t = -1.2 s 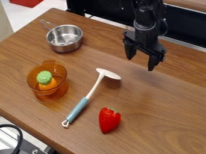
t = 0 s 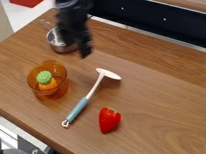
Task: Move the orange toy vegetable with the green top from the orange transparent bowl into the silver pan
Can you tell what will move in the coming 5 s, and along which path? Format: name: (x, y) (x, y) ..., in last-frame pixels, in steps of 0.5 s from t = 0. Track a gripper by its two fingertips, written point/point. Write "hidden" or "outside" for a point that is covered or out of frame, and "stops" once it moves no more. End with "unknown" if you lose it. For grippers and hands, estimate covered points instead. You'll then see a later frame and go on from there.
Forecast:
orange toy vegetable with green top: (47, 83) (47, 83) (47, 83) (47, 83) (47, 83) (45, 84) (44, 85) (47, 67) (70, 50) (70, 41) (69, 33)
black robot gripper: (68, 46)/(83, 58) (40, 64)/(61, 71) (33, 71)/(57, 76) (32, 75)/(56, 78) (31, 79)/(56, 81) (32, 82)/(53, 84) (33, 84)/(50, 85) (35, 66)/(53, 65) (58, 49)/(77, 47) (59, 41)/(76, 39) (59, 33)/(76, 31)

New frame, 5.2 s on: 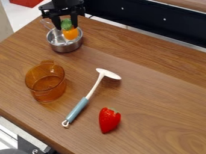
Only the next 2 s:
orange toy vegetable with green top: (69, 30) (65, 28) (63, 28) (67, 33) (70, 36)
black robot gripper: (60, 30)/(75, 28) (55, 27)/(71, 26) (53, 27)/(70, 26) (54, 31)/(74, 30) (54, 33)/(76, 32)

